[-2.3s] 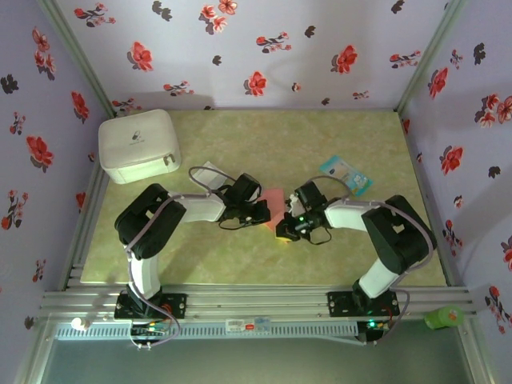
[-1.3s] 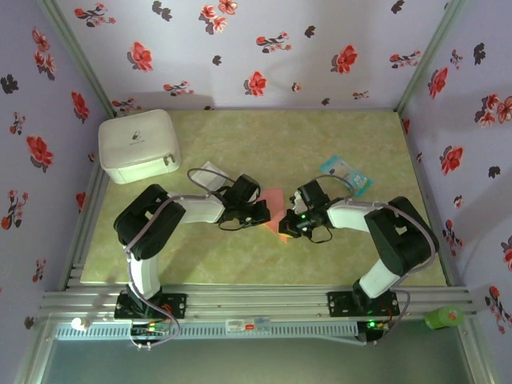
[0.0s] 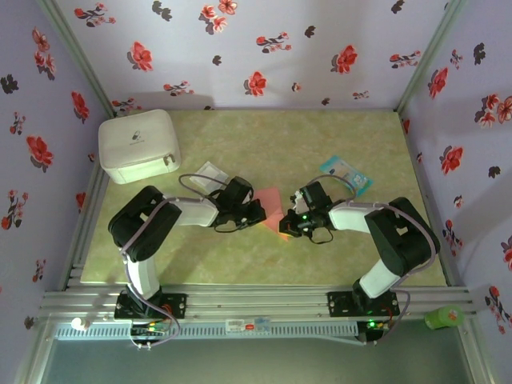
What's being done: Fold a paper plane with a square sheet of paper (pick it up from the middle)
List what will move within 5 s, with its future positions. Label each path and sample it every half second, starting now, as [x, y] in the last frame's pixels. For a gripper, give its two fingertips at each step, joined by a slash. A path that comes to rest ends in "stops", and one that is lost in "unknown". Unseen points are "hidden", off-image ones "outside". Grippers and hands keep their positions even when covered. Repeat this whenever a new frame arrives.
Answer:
robot's left gripper: [264, 217]/[264, 217] [249, 210]/[249, 210] [234, 210]/[239, 208] [240, 211]/[246, 208] [246, 214]/[252, 210] [250, 212]/[255, 208] [250, 212]/[256, 207] [250, 210]/[256, 206] [249, 210]/[256, 205] [252, 206]/[258, 202] [255, 205]/[257, 203]
robot's right gripper: [280, 231]/[280, 231] [280, 231]/[280, 231] [280, 223]/[284, 224] [284, 217]/[290, 219] [283, 218]/[286, 219] [284, 217]/[285, 217] [286, 218]/[287, 219] [283, 217]/[284, 217] stops

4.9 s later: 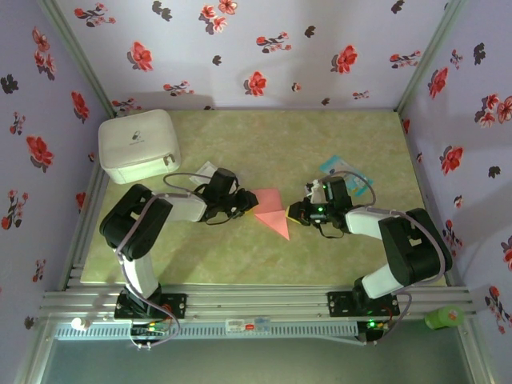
pink paper sheet: [270, 210] [267, 209] [265, 207] [260, 205] [259, 205] [259, 206] [258, 206] [256, 206] [253, 206] stops
robot's left gripper: [254, 205]/[258, 203] [255, 202]/[255, 202] [251, 200]/[252, 199] [253, 198]/[253, 198] [254, 197]/[254, 197] [254, 197]/[254, 197] [252, 199]/[256, 195] [242, 197]/[248, 191] [241, 198]/[247, 193] [242, 198]/[246, 195] [246, 198]/[247, 198]
robot's right gripper: [286, 214]/[287, 214] [291, 214]/[295, 216] [285, 225]/[291, 222] [276, 227]/[281, 221] [275, 223]/[279, 219] [276, 223]/[278, 220] [276, 223]/[277, 223] [272, 223]/[273, 222] [268, 221]/[268, 221] [265, 222]/[265, 222] [263, 221]/[263, 221]

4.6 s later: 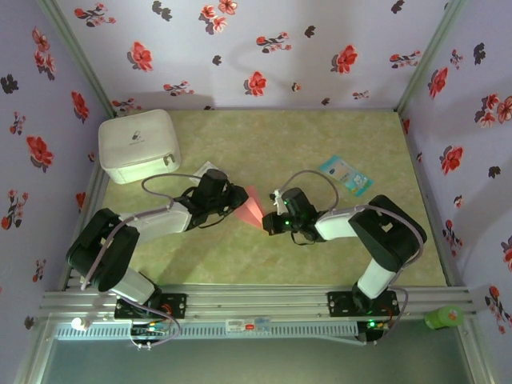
robot's left gripper: [243, 198]/[246, 195] [246, 198]/[247, 198] [249, 201]/[250, 200] [255, 200]/[255, 199] [256, 200]/[257, 200] stops

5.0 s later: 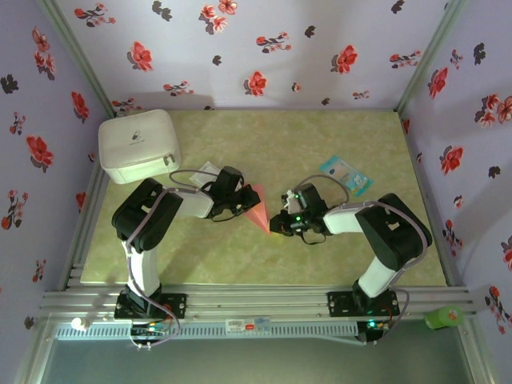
robot's right gripper: [269, 229]/[270, 230] [270, 232]/[271, 232] [271, 232]/[272, 233] [271, 224]/[272, 225] [258, 221]/[258, 221] [261, 227]/[262, 227] [266, 230]/[267, 230] [273, 237]/[273, 237] [263, 219]/[264, 219] [260, 215]/[261, 215] [265, 218]/[265, 218]

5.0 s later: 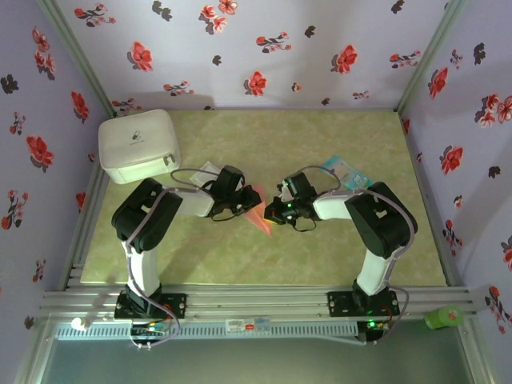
robot's left gripper: [258, 202]/[260, 201] [260, 200]/[261, 199] [261, 208]/[261, 208] [254, 203]/[255, 202] [245, 193]/[245, 193] [236, 186]/[237, 185] [246, 181]/[248, 180] [252, 199]/[253, 199] stops
robot's right gripper: [265, 218]/[265, 218] [266, 218]/[266, 218] [267, 218]/[267, 218] [267, 218]/[267, 218] [267, 218]/[267, 218] [267, 220]/[268, 220] [268, 220]/[268, 220] [268, 220]/[268, 220] [263, 216]/[265, 216] [255, 217]/[257, 218] [261, 224]/[264, 225]

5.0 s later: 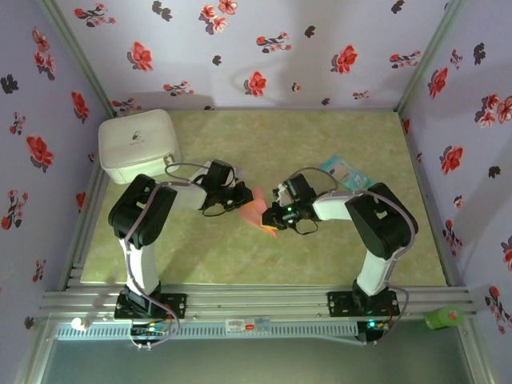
robot's left gripper: [251, 199]/[252, 199] [251, 199]/[252, 199] [251, 199]/[252, 199] [251, 199]/[252, 198] [255, 193]/[256, 192] [270, 213]/[270, 213] [264, 215]/[265, 215] [247, 198]/[247, 198] [240, 192]/[241, 192] [256, 196]/[257, 196] [253, 202]/[254, 202]
robot's right gripper: [262, 224]/[264, 225] [272, 235]/[275, 236] [271, 226]/[271, 226] [269, 226]/[269, 226] [269, 226]/[269, 226] [270, 226]/[270, 226] [270, 226]/[270, 226] [270, 226]/[270, 226] [270, 226]/[270, 226] [270, 226]/[270, 226] [268, 221]/[268, 221]

